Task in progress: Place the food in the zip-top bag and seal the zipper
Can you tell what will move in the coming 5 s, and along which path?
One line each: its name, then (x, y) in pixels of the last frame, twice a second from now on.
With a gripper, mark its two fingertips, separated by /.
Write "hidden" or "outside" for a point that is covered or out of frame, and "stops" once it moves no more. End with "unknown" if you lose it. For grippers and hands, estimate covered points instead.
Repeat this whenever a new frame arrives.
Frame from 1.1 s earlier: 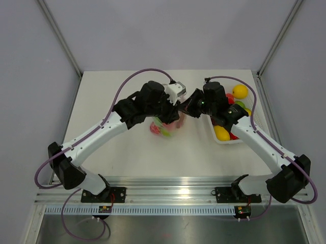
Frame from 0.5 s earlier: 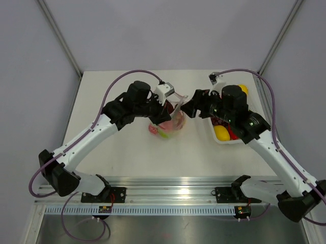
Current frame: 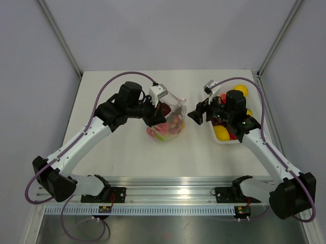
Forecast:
clear zip-top bag filled with toy food: (166, 118) (166, 119) (166, 119) (166, 120) (166, 121) (167, 123) (167, 123) (168, 124) (168, 124) (170, 124) (175, 123)
robot's left gripper: (167, 120)/(167, 120) (166, 122)/(166, 122) (167, 122)/(167, 122) (160, 100)/(169, 112) (176, 96)/(179, 106) (184, 105)/(185, 109) (184, 107)/(184, 108) (183, 111)/(183, 112) (183, 111)/(183, 112) (183, 110)/(183, 111) (180, 111)/(180, 112)
robot's right gripper: (188, 114)/(198, 105) (181, 109)/(186, 100) (182, 103)/(182, 103) (182, 104)/(182, 104) (183, 107)/(183, 107) (183, 107)/(183, 107) (183, 108)/(183, 108) (182, 113)/(184, 107) (178, 113)/(178, 113) (183, 112)/(183, 112) (187, 107)/(187, 107)

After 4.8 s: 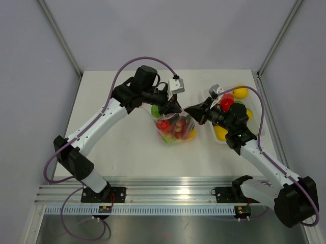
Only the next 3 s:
clear zip-top bag filled with toy food: (173, 124) (179, 123) (174, 123) (170, 120) (159, 102) (153, 104) (154, 115)
robot's left gripper: (181, 110)/(181, 111) (169, 110)/(170, 111) (151, 108)/(151, 109) (138, 107)/(139, 108) (131, 79)/(132, 79) (117, 87)/(132, 94) (114, 111)/(130, 112)
robot's right gripper: (185, 108)/(185, 108) (192, 105)/(192, 105) (196, 104)/(196, 104) (194, 105)/(194, 105) (182, 74)/(182, 74) (174, 104)/(185, 96) (210, 109)/(229, 112)

